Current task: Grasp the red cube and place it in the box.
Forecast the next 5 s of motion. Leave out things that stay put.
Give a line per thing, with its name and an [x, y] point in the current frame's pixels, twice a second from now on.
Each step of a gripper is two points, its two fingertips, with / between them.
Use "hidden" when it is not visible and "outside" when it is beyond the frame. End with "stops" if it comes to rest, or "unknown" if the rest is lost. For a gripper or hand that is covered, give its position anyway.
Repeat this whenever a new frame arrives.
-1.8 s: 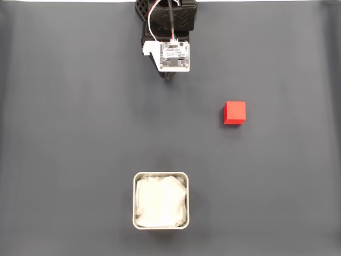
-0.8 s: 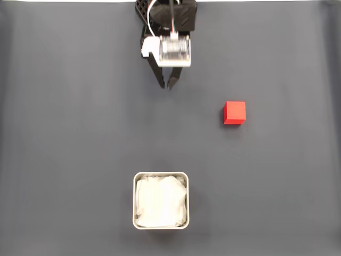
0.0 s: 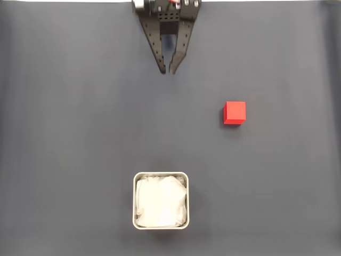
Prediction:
black robot gripper: [164, 73]/[172, 74] [182, 82]/[189, 82] [213, 79]/[220, 77] [237, 72]/[244, 68] [241, 76]/[260, 66] [240, 85]/[270, 67] [232, 94]/[266, 71] [228, 102]/[263, 79] [226, 107]/[260, 84] [225, 110]/[259, 88] [224, 112]/[258, 91]

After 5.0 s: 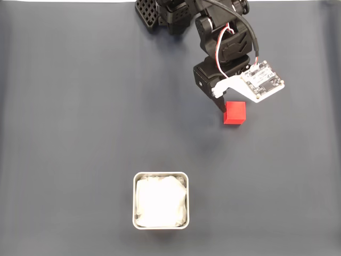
red cube: [234, 113] [234, 113] [237, 113] [243, 112] [245, 112] [246, 112] [248, 113] [248, 113] [246, 112] [247, 114] [251, 121]
black robot gripper: [224, 112]/[258, 91] [225, 115]/[259, 94] [227, 116]/[261, 95] [234, 115]/[267, 93] [237, 117]/[268, 95] [239, 119]/[268, 98] [241, 120]/[265, 102] [241, 119]/[260, 108] [240, 119]/[259, 108] [240, 121]/[260, 110] [242, 128]/[264, 117]

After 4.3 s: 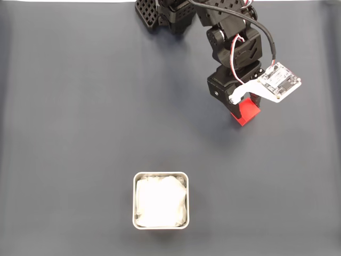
red cube: [245, 111] [249, 118] [253, 125] [241, 143] [214, 159] [194, 172] [178, 184] [167, 192] [164, 196] [166, 197] [167, 199]
black robot gripper: [239, 118]/[258, 107] [241, 125]/[262, 114] [243, 132]/[267, 122] [229, 147]/[257, 140] [200, 162]/[230, 159] [180, 174]/[211, 174] [164, 185]/[195, 187] [153, 193]/[184, 196] [148, 197]/[188, 198] [148, 197]/[202, 194] [148, 198]/[217, 190]

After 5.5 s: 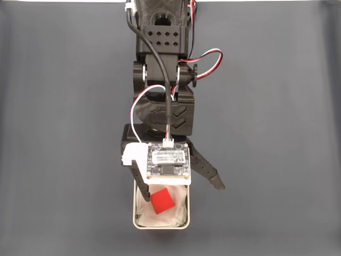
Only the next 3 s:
black robot gripper: [148, 201]/[223, 189] [148, 200]/[223, 189] [148, 197]/[180, 195] [153, 159]/[165, 161] [161, 98]/[168, 100] [164, 77]/[169, 79] [164, 77]/[169, 79]

